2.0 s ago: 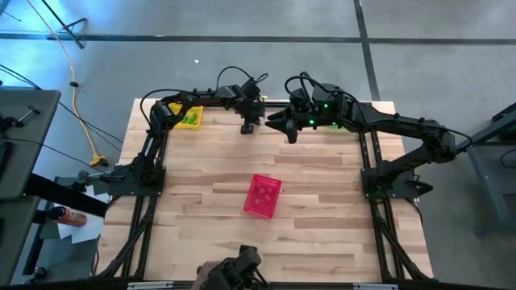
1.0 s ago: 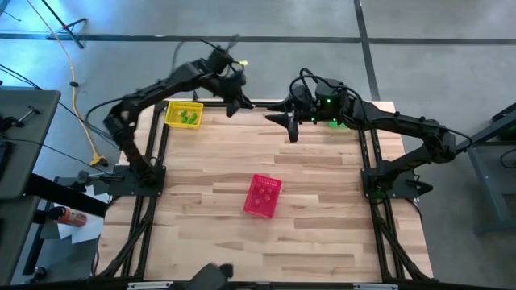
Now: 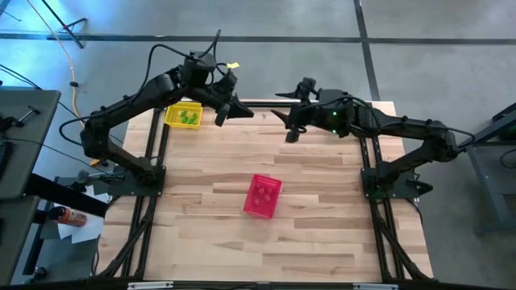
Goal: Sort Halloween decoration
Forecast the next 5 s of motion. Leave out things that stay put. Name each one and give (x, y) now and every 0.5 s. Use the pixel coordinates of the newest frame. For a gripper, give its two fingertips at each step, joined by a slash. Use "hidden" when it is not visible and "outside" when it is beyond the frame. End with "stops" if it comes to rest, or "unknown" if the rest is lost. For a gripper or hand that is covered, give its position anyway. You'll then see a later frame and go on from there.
robot's left gripper: (253, 116)/(253, 116) (246, 113)/(246, 113) (224, 100)/(226, 102) (216, 106)/(222, 113) (215, 111)/(221, 118) (214, 113)/(220, 119) (216, 116)/(218, 118) (219, 111)/(220, 112) (240, 86)/(241, 86) (261, 88)/(261, 88) (265, 89)/(265, 89)
robot's right gripper: (272, 110)/(276, 95) (272, 109)/(277, 94) (276, 108)/(282, 95) (275, 109)/(282, 98) (275, 110)/(282, 99) (274, 110)/(282, 100) (274, 110)/(282, 100) (275, 110)/(282, 100) (273, 109)/(281, 98) (260, 109)/(264, 95) (263, 105)/(269, 90)

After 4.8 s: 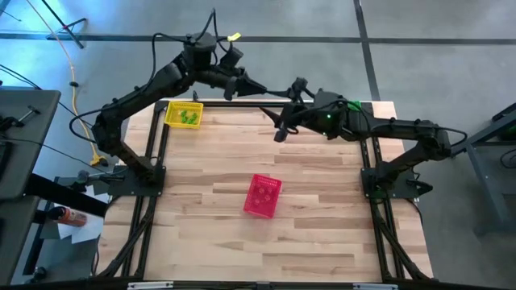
robot's left gripper: (265, 89)/(265, 90) (265, 90)/(265, 90) (267, 97)/(267, 97) (268, 99)/(267, 100) (268, 99)/(267, 100) (268, 98)/(267, 98) (266, 94)/(265, 95) (259, 76)/(257, 77) (235, 58)/(235, 60) (234, 62)/(234, 65) (234, 65)/(235, 67)
robot's right gripper: (260, 108)/(265, 93) (264, 99)/(271, 84) (259, 103)/(265, 87) (258, 109)/(262, 95) (259, 104)/(261, 97) (260, 103)/(261, 97) (261, 98)/(263, 93) (265, 93)/(267, 87) (296, 67)/(299, 63) (341, 84)/(345, 82) (342, 107)/(346, 107)

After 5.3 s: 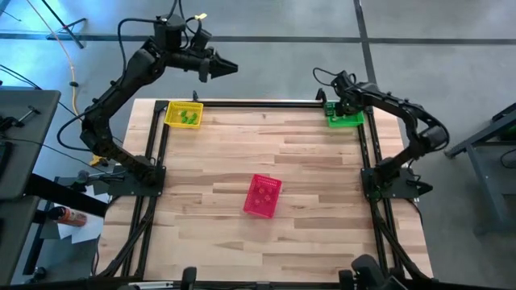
robot's left gripper: (237, 68)/(237, 70) (238, 69)/(238, 71) (238, 69)/(238, 71) (233, 64)/(235, 68) (235, 90)/(237, 93) (230, 108)/(231, 111) (216, 97)/(216, 100) stops
robot's right gripper: (341, 112)/(345, 112) (339, 116)/(343, 115) (335, 113)/(345, 113) (309, 64)/(315, 63) (284, 80)/(289, 72) (278, 85)/(284, 79) (269, 112)/(278, 110) (260, 113)/(268, 110) (260, 113)/(268, 112) (257, 115)/(263, 113) (260, 119)/(260, 119)

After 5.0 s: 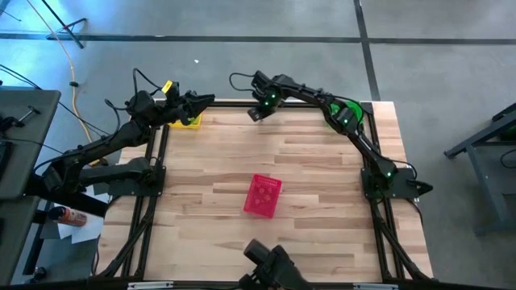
robot's right gripper: (260, 119)/(260, 119) (266, 130)/(266, 130) (263, 122)/(263, 122) (264, 122)/(270, 119) (261, 129)/(267, 126) (261, 131)/(267, 128) (262, 130)/(267, 127) (265, 128)/(267, 127) (267, 126)/(267, 126) (265, 117)/(266, 117) (271, 113)/(272, 113)

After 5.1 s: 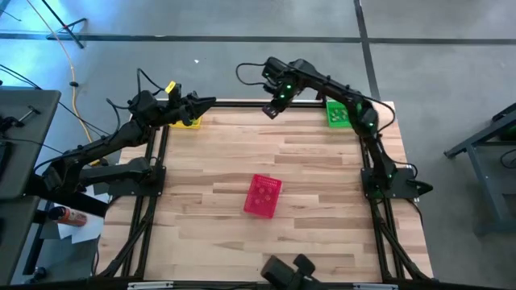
robot's left gripper: (216, 99)/(216, 101) (216, 100)/(216, 102) (216, 100)/(216, 102) (216, 100)/(216, 102) (216, 100)/(216, 102) (216, 99)/(216, 102) (219, 104)/(219, 108) (219, 147)/(219, 147) (218, 155)/(218, 155) (206, 154)/(206, 154) (198, 155)/(198, 155)
robot's right gripper: (275, 112)/(275, 111) (326, 114)/(326, 114) (343, 104)/(343, 104) (343, 104)/(343, 104) (336, 103)/(336, 103) (313, 88)/(313, 88) (300, 118)/(300, 118) (278, 151)/(278, 151) (283, 155)/(283, 155) (290, 153)/(290, 153) (289, 154)/(289, 154)

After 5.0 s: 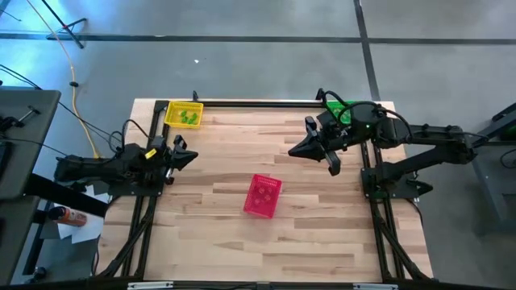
robot's right gripper: (289, 154)/(289, 154) (293, 172)/(293, 172) (323, 176)/(323, 176) (332, 174)/(332, 174) (330, 178)/(330, 178) (325, 168)/(325, 168) (323, 171)/(323, 171) (321, 172)/(321, 172) (320, 172)/(320, 172) (319, 176)/(319, 176) (325, 171)/(325, 171)

